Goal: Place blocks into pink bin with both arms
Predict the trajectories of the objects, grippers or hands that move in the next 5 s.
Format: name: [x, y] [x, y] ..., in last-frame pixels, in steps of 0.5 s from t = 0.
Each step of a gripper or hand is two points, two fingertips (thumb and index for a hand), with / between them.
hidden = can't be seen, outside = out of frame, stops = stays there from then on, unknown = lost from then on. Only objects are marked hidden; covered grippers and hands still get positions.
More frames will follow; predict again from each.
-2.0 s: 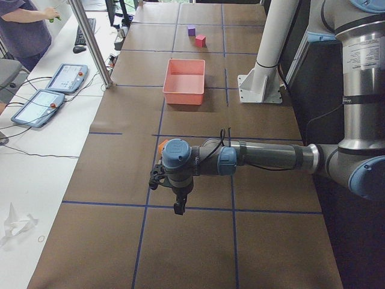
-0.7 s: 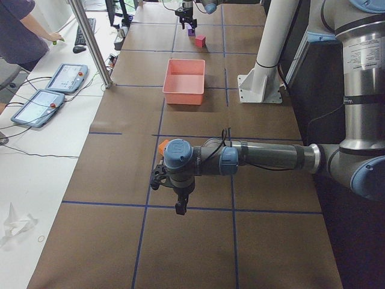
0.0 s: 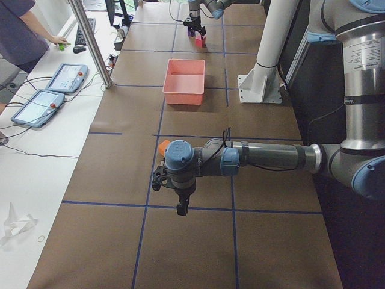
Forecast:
red block: [200, 41] [201, 41] [201, 40] [200, 38] [197, 40] [195, 46] [193, 57] [189, 68] [184, 79] stops
robot's left gripper: [185, 211]/[190, 190] [185, 212]/[191, 190] [185, 212]/[190, 190] [185, 212]/[190, 190] [185, 211]/[190, 190] [185, 211]/[190, 190] [185, 211]/[190, 190] [185, 211]/[190, 190] [184, 211]/[190, 190] [173, 201]/[181, 181] [164, 193]/[174, 175]
robot's right gripper: [207, 42]/[198, 40] [211, 44]/[202, 42] [212, 44]/[203, 42] [210, 43]/[203, 42] [204, 43]/[199, 41] [198, 52]/[198, 49] [195, 63]/[197, 59] [194, 59]/[196, 52] [195, 39]/[192, 32] [195, 23]/[191, 17] [198, 23]/[194, 18]

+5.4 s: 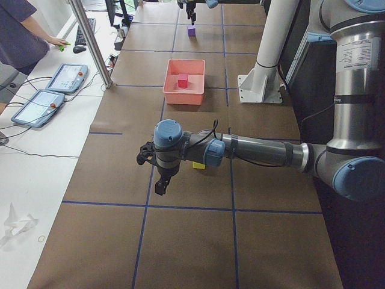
purple block: [191, 30] [191, 30] [191, 30] [189, 34] [186, 38] [185, 44] [190, 54] [192, 66] [193, 72] stops
robot's left gripper: [163, 192]/[174, 174] [163, 192]/[174, 173] [163, 192]/[173, 173] [163, 191]/[173, 173] [158, 185]/[169, 167] [157, 176]/[169, 160] [161, 165]/[172, 149] [160, 156]/[171, 142] [158, 151]/[170, 140] [160, 154]/[172, 143] [166, 155]/[177, 144]
robot's right gripper: [197, 28]/[194, 22] [199, 30]/[195, 25] [200, 34]/[197, 29] [195, 35]/[193, 32] [190, 38]/[189, 35] [192, 49]/[192, 46] [197, 61]/[199, 57] [197, 61]/[199, 53] [197, 55]/[198, 48] stops

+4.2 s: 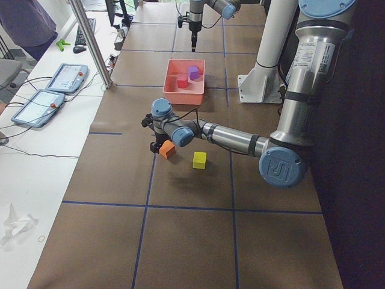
orange block: [168, 149] [168, 147] [167, 145] [166, 140] [163, 126] [168, 100] [178, 90] [190, 94] stops
green plastic tool: [63, 44] [63, 44] [63, 44] [63, 44] [63, 44] [63, 44] [62, 44] [60, 43] [46, 21] hidden hidden
human hand: outside outside outside outside [43, 3]/[47, 8] [55, 27]/[59, 30] [60, 37]/[65, 40] [62, 37]/[67, 41] [49, 16]/[53, 22] outside outside
robot's left gripper: [158, 153]/[170, 142] [163, 155]/[174, 144] [166, 154]/[176, 143] [164, 147]/[171, 139] [161, 132]/[167, 123] [164, 107]/[168, 97] [184, 87]/[185, 79] [188, 93]/[191, 82] [189, 124]/[194, 113] [195, 156]/[200, 143] [196, 168]/[200, 155]
robot's right gripper: [197, 55]/[198, 47] [198, 55]/[198, 47] [198, 54]/[199, 47] [197, 53]/[197, 45] [194, 47]/[193, 39] [192, 33]/[189, 26] [193, 23]/[188, 17] [194, 23]/[190, 18] stops

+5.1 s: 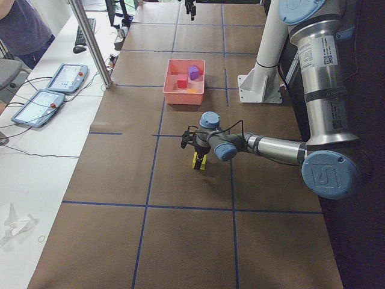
yellow block: [199, 160] [201, 156] [202, 152] [198, 123] [195, 93] [192, 72] [191, 77] [191, 82] [191, 85] stops
robot's left gripper: [196, 169]/[200, 155] [196, 169]/[198, 158] [199, 158]/[201, 150] [188, 125]/[190, 117] [188, 87]/[189, 80] [190, 76]/[190, 69] [183, 89]/[187, 79] [164, 124]/[173, 112] [169, 178]/[176, 160] [187, 199]/[192, 178] [190, 208]/[194, 186]
robot's right gripper: [197, 24]/[192, 18] [197, 24]/[192, 18] [197, 23]/[192, 18] [197, 22]/[192, 16] [198, 11]/[193, 6] [202, 2]/outside outside outside outside stops

